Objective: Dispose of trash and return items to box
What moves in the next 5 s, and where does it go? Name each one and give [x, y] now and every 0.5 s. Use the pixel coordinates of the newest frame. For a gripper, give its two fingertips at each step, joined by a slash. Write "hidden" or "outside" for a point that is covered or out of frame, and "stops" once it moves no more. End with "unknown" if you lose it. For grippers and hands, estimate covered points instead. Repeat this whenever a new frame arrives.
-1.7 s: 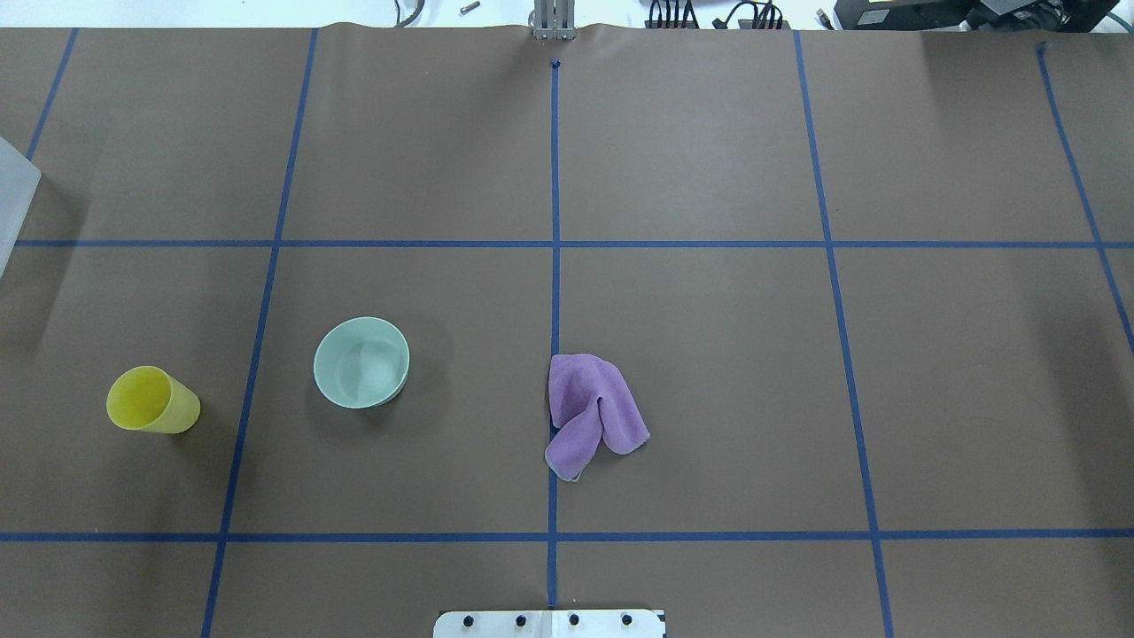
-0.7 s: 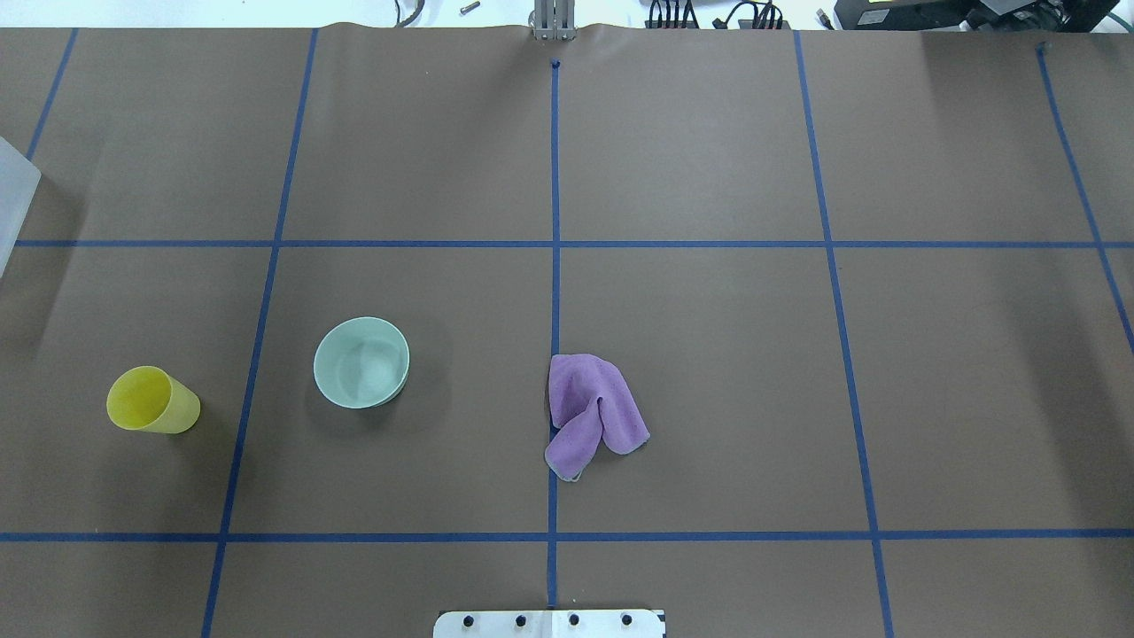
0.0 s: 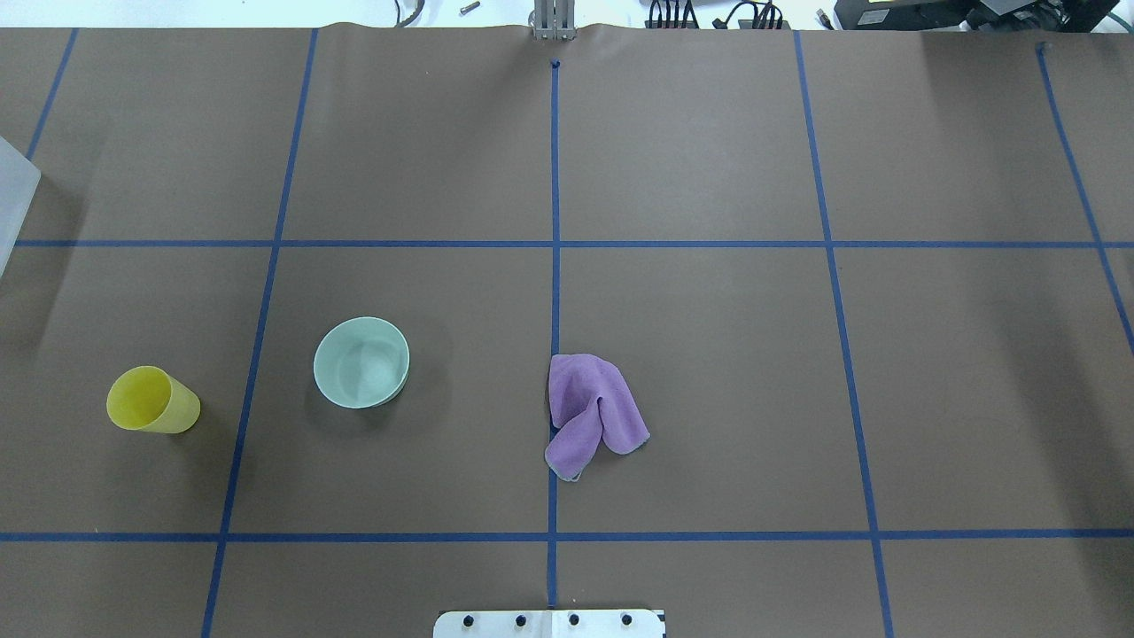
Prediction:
yellow plastic cup: [152, 401] [152, 401] [152, 401] [152, 401] [152, 401] [151, 401] [140, 390] [92, 350] hidden hidden hidden
left gripper: outside outside outside [127, 353]/[125, 365] [145, 381]/[141, 394] [129, 391]/[125, 402] [115, 379]/[111, 390] [63, 338]/[60, 349] outside outside outside
right gripper: outside outside outside [1124, 229]/[1126, 245] [1122, 230]/[1123, 246] [1120, 230]/[1122, 246] [1119, 232]/[1122, 247] [1107, 227]/[1110, 243] [1026, 214]/[1028, 230] [923, 224]/[924, 242] [832, 238]/[832, 259]

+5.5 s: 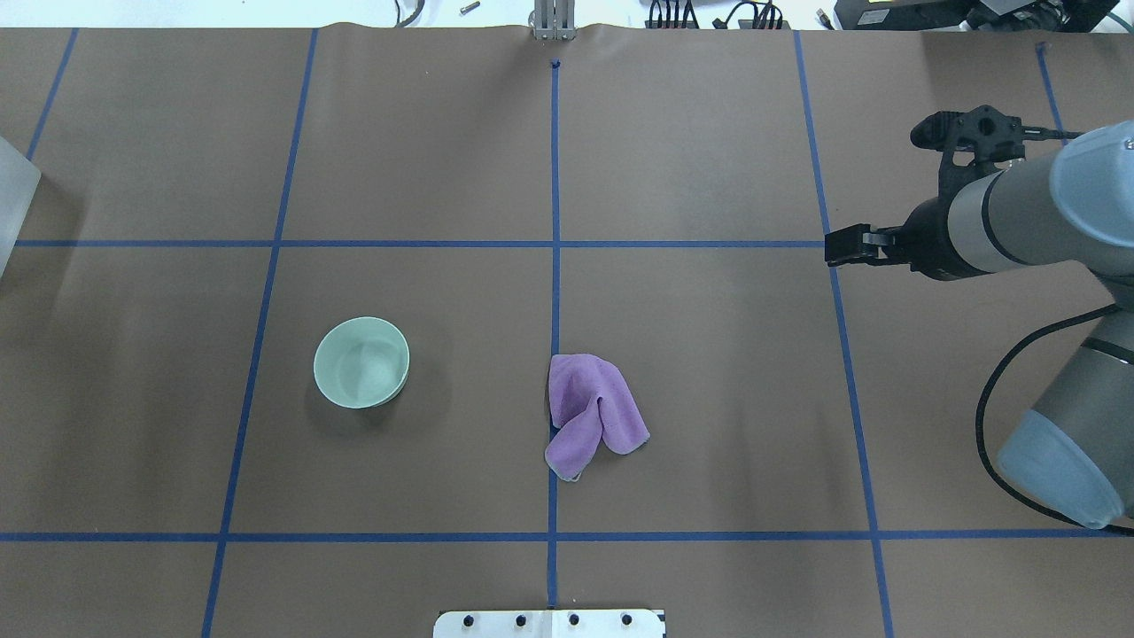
mint green bowl: [361, 362] [361, 362] [361, 362] [361, 362] [361, 362] [361, 362] [361, 362] [365, 362] [374, 356] [255, 268] [22, 178]
left gripper: outside outside outside outside outside [298, 310]/[298, 328] [328, 333]/[327, 351] [363, 359]/[360, 376] [346, 341]/[342, 356] [280, 284]/[278, 298] outside
right gripper: [826, 241]/[827, 264] [823, 244]/[825, 265] [822, 245]/[823, 266] [821, 246]/[821, 268] [819, 246]/[819, 268] [813, 246]/[813, 268] [811, 246]/[811, 268] [810, 246]/[810, 268] [810, 246]/[810, 268] [804, 246]/[805, 268] [785, 246]/[786, 269]

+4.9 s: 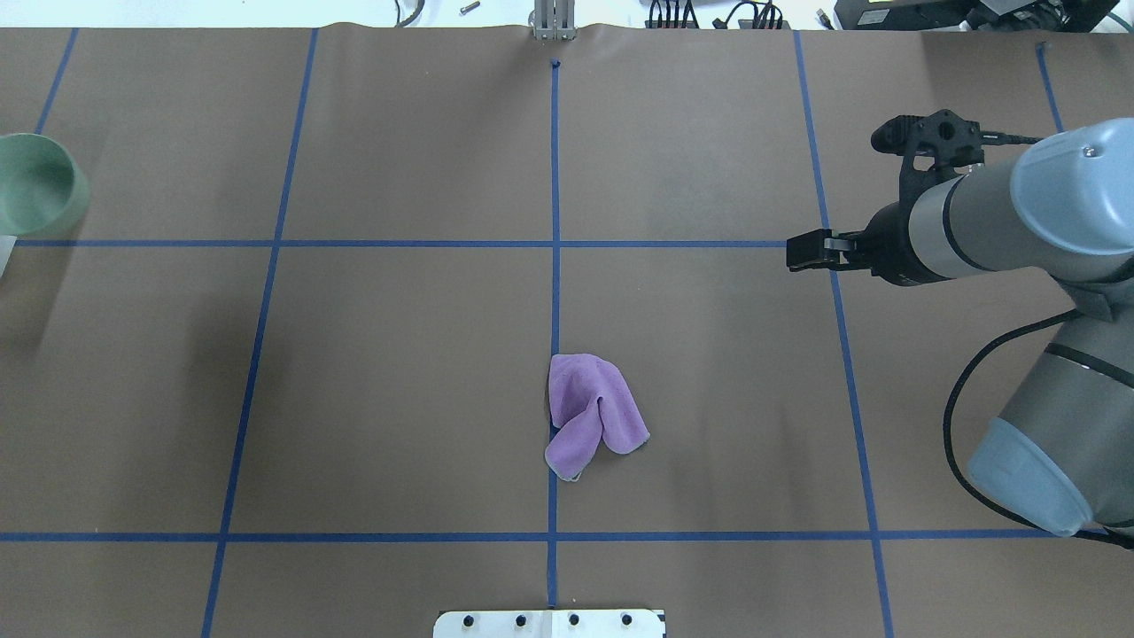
purple cloth: [594, 413] [594, 413] [594, 413] [594, 413] [594, 413] [594, 413] [594, 413] [594, 413] [594, 413] [596, 394] [608, 365]
right gripper: [788, 246]/[788, 269] [774, 250]/[776, 273] [767, 254]/[768, 277] [758, 257]/[759, 280] [748, 258]/[750, 281] [700, 284]/[701, 307] [630, 338]/[628, 359] [568, 396]/[567, 417] [542, 412]/[542, 434] [547, 385]/[547, 405] [566, 344]/[566, 362]

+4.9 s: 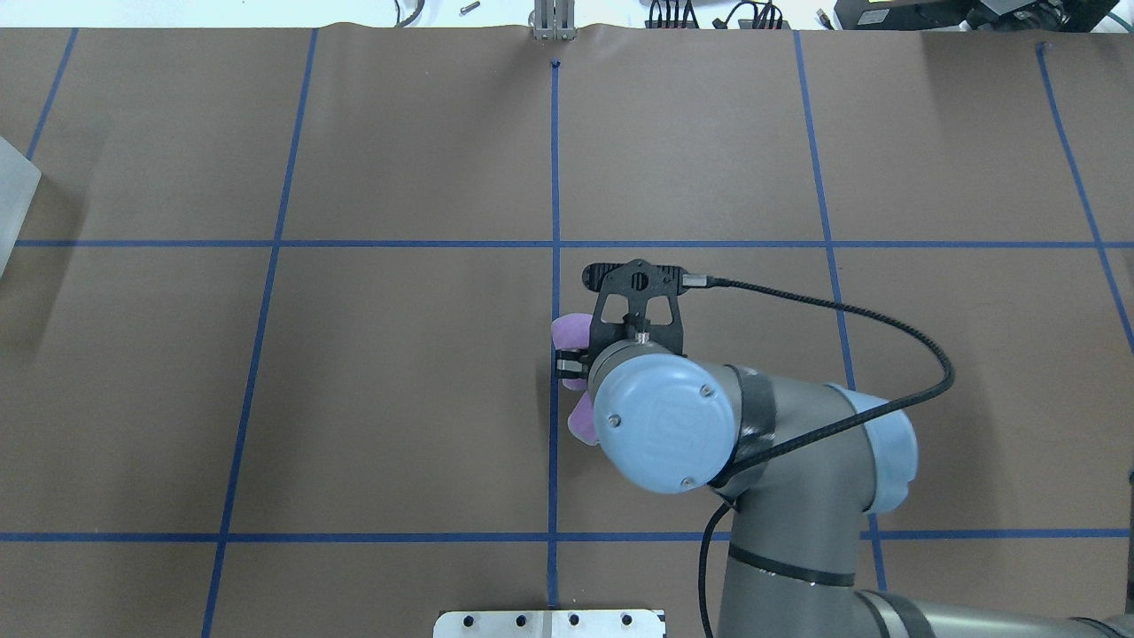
purple cloth: [599, 374] [699, 296] [904, 202] [1099, 210] hidden hidden hidden hidden hidden hidden hidden
right gripper: [555, 356]/[555, 374] [680, 250]/[681, 268] [932, 147]/[937, 167] outside outside outside outside outside outside outside outside

